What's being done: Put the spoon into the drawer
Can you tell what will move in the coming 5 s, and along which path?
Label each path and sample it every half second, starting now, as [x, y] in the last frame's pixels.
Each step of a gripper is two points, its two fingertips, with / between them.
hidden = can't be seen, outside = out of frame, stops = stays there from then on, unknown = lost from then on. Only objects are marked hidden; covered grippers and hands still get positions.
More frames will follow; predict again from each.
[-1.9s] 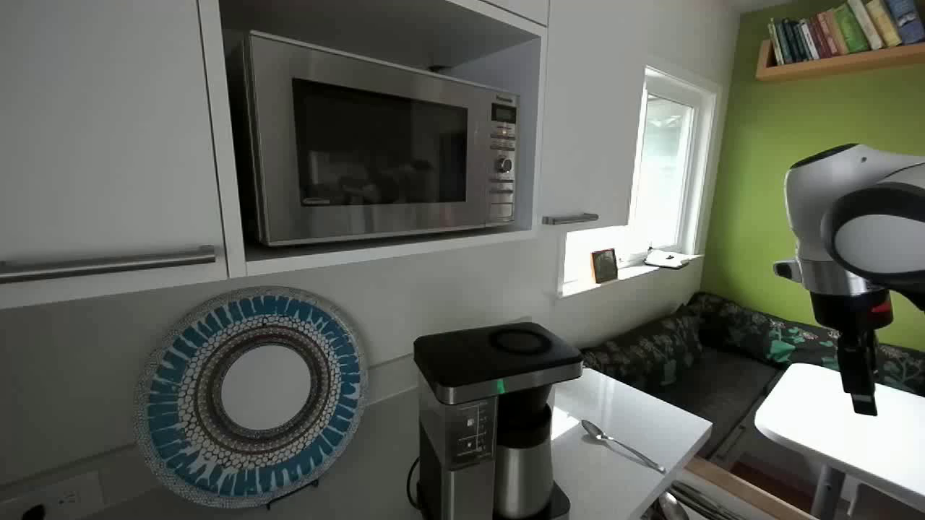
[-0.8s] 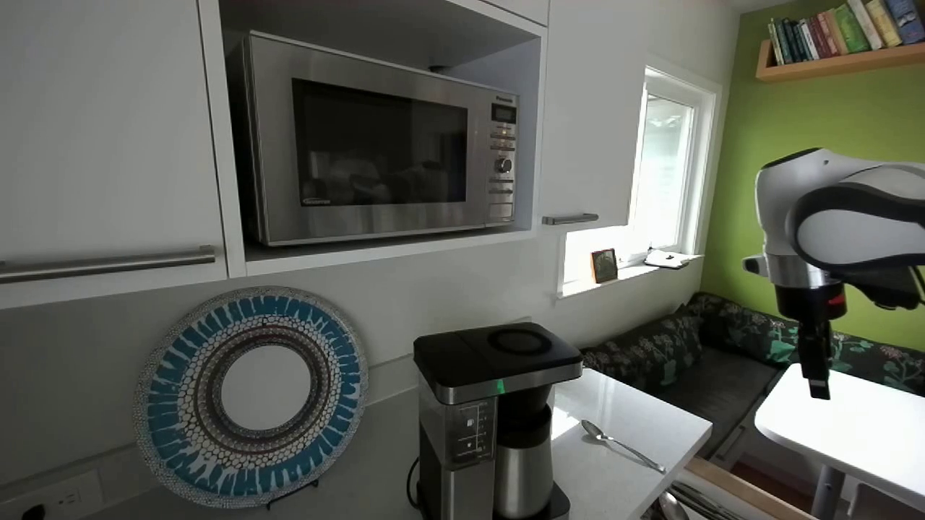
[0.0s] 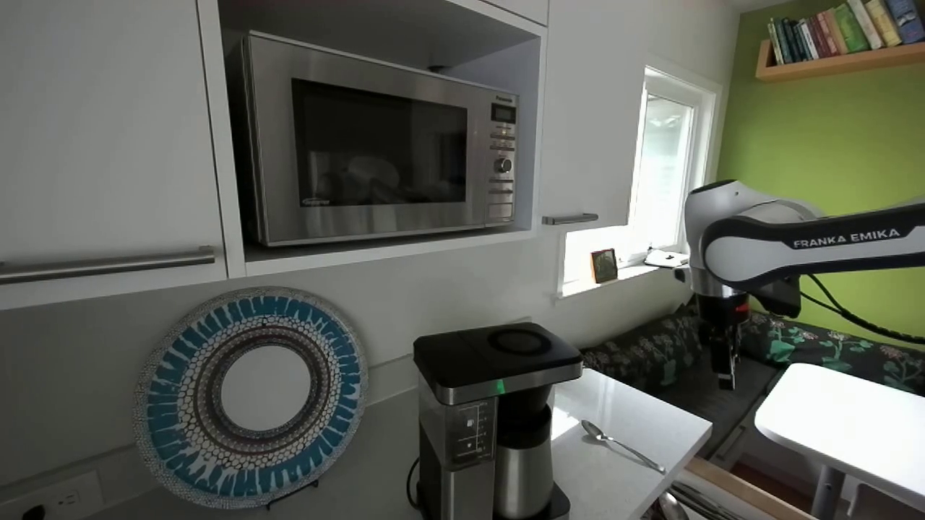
metal spoon: [622, 445] [622, 445] [622, 445] [622, 445] [622, 445] [622, 445] [620, 446] [618, 447] [621, 444] [629, 436] [635, 431]
gripper: [734, 362]/[729, 388] [698, 368]/[688, 390] [646, 392]/[628, 408] [637, 407]/[621, 421] [642, 419]/[619, 434] [635, 431]/[612, 445] [625, 441]/[614, 448] [616, 446]/[614, 447] [616, 446]/[614, 448] [627, 434]/[625, 435] [634, 431]/[632, 433]

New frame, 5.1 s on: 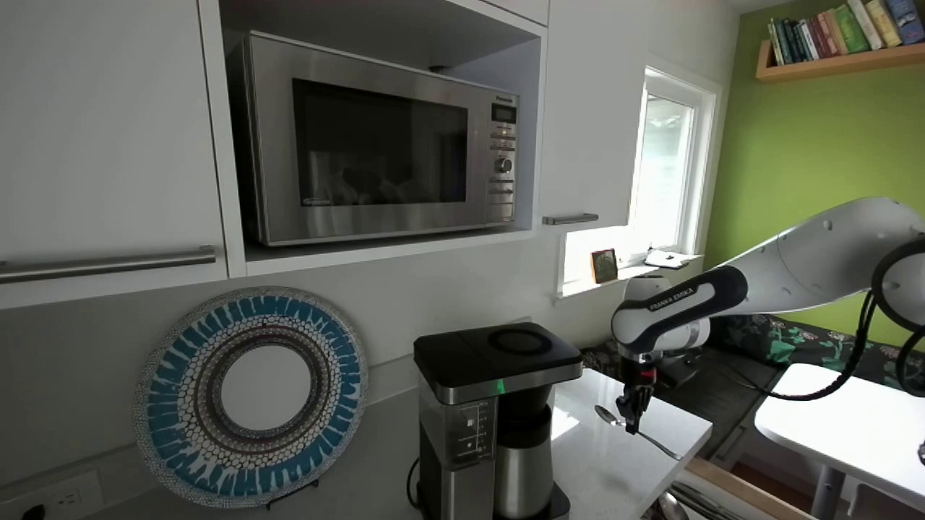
metal spoon: [636, 430] [637, 433] [656, 465] [682, 500] [694, 519] hidden hidden hidden hidden hidden hidden
gripper: [634, 431]/[632, 433] [634, 433]/[633, 435] [655, 465]/[653, 466] [684, 503]/[682, 504] outside outside outside outside outside outside outside

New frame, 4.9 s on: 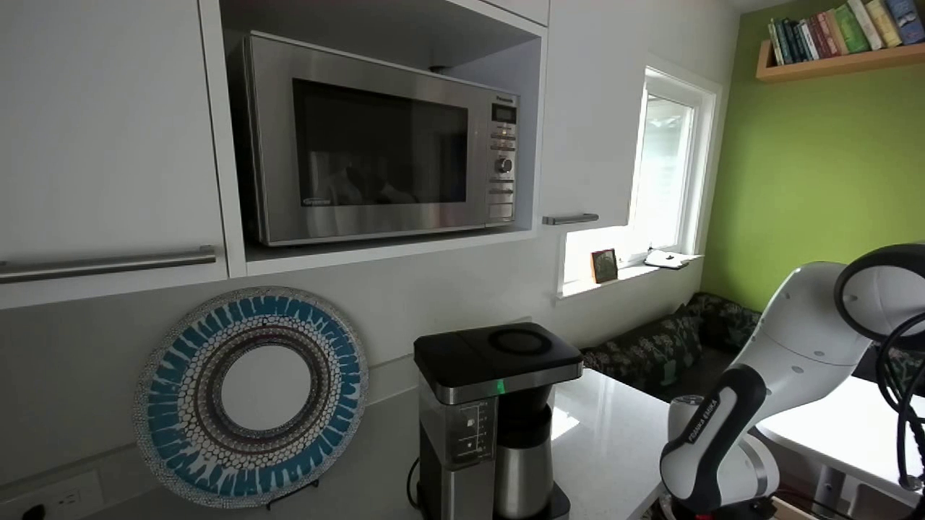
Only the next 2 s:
gripper: outside outside [727, 501]/[705, 519] [737, 460]/[715, 476] [742, 426]/[720, 442]

